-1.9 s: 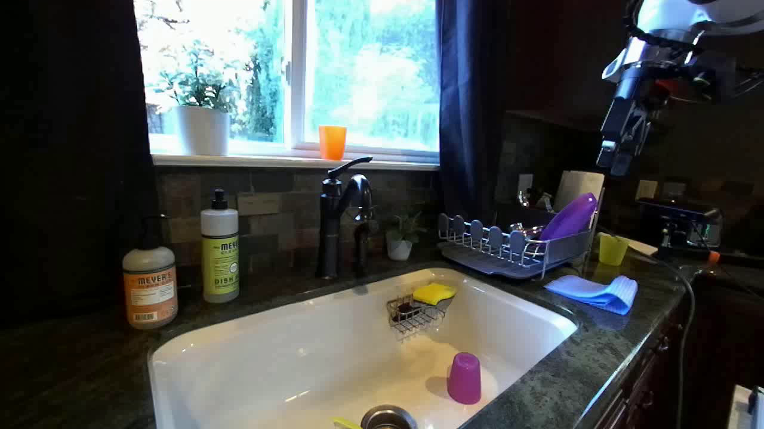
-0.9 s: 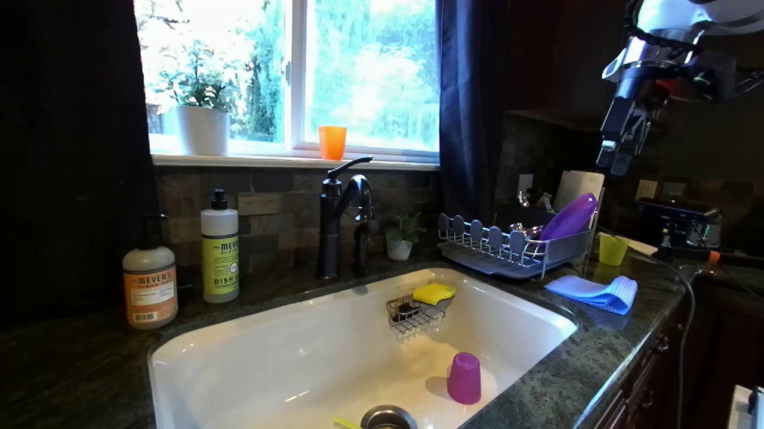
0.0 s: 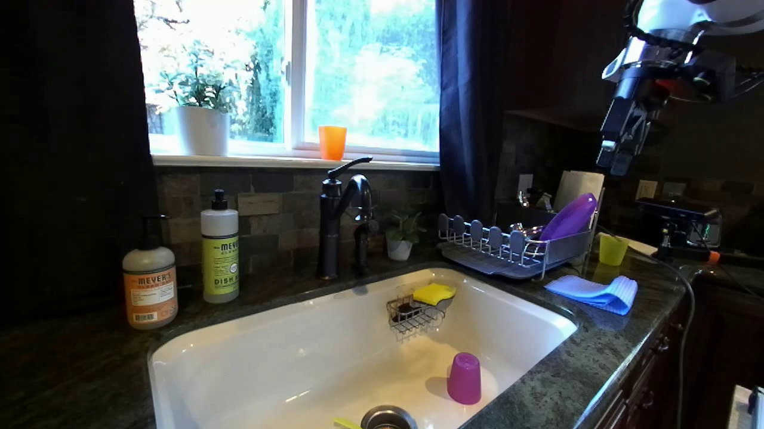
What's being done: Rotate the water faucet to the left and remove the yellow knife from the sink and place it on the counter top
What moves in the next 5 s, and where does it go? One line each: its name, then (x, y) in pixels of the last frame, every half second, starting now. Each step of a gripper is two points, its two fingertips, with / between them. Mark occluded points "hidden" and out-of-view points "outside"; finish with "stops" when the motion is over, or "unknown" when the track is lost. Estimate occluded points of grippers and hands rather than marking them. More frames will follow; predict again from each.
gripper: (617, 175)/(604, 168) (604, 169)/(592, 164) (599, 167)/(587, 162) (541, 141)/(527, 135) (468, 133)/(458, 121) (468, 132)/(458, 120) (439, 140)/(422, 126) (396, 151)/(376, 134) (397, 160)/(372, 141) (407, 160)/(380, 150) (394, 154)/(360, 149)

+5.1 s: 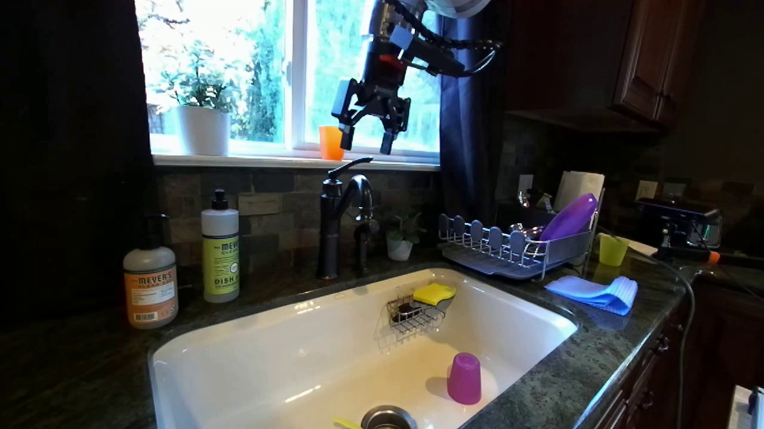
gripper: (385, 154)/(349, 151) (373, 170)/(334, 169) (369, 181)/(331, 181) (361, 186)/(324, 185) (329, 181)/(293, 178) (317, 176)/(276, 174) (317, 165)/(275, 160) (347, 150)/(304, 148) (373, 163)/(330, 165) (377, 181)/(334, 186) (366, 193)/(321, 195)

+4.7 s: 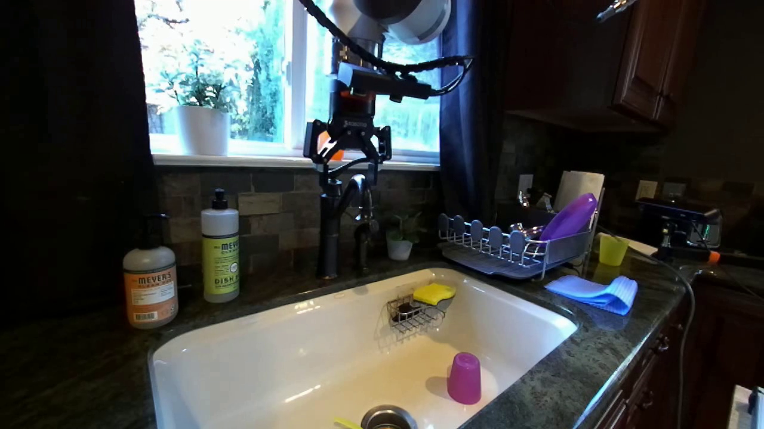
black water faucet: (343, 216) (337, 216) (331, 216) (322, 215) (313, 214) stops
gripper: (371, 185)/(327, 188) (364, 196)/(320, 197) (334, 196)/(289, 197) (286, 199)/(237, 199) (311, 181)/(266, 182) (384, 184)/(348, 189) (401, 207)/(367, 215) (395, 241)/(363, 253) (405, 300)/(378, 322) (402, 295)/(376, 317) (413, 350)/(395, 381)

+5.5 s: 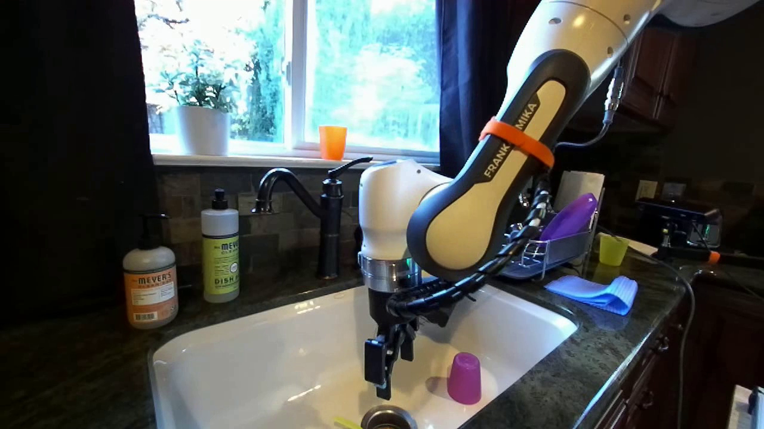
yellow plastic knife: (351, 425) (351, 425) (351, 425) (351, 425) (351, 425) (351, 425) (351, 425) (352, 425) (353, 424) (354, 413) (355, 387)
gripper: (406, 359)/(386, 394) (401, 362)/(381, 400) (377, 360)/(361, 400) (367, 378)/(351, 420) (362, 383)/(344, 427) (356, 391)/outside (353, 399)/outside (354, 404)/outside (349, 411)/(342, 425) (334, 390)/(333, 392) (333, 363)/(331, 365)

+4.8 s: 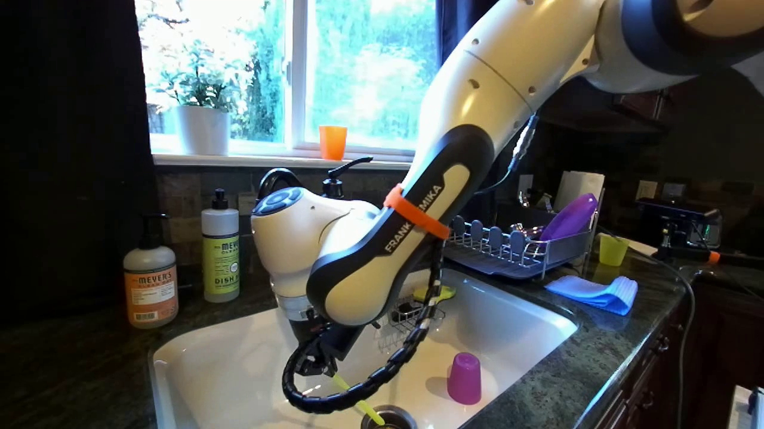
yellow plastic knife: (356, 399) (355, 370) (353, 340) (327, 345) (302, 337) (294, 330) (257, 288) (197, 295) (134, 346) (54, 364) (39, 383)
gripper: (331, 369)/(330, 371) (339, 346)/(338, 347) (344, 305)/(342, 306) (317, 302)/(316, 303) (290, 289)/(289, 290) (291, 290)/(289, 291) (264, 235)/(262, 235) (215, 242)/(212, 241) (173, 273)/(169, 272) (121, 289)/(117, 287) (98, 326)/(95, 324)

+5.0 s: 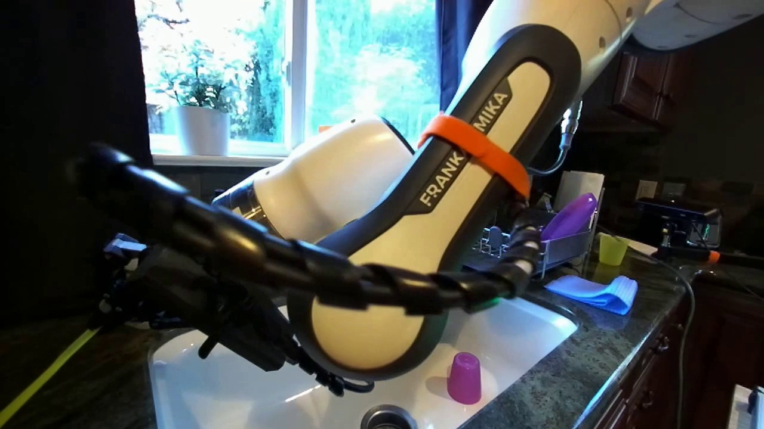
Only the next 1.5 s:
yellow plastic knife: (39, 383) (28, 407) (64, 423) (64, 423)
gripper: (98, 326)/(95, 324) (77, 364)/(73, 362) (104, 384)/(57, 368) (150, 319)/(52, 299)

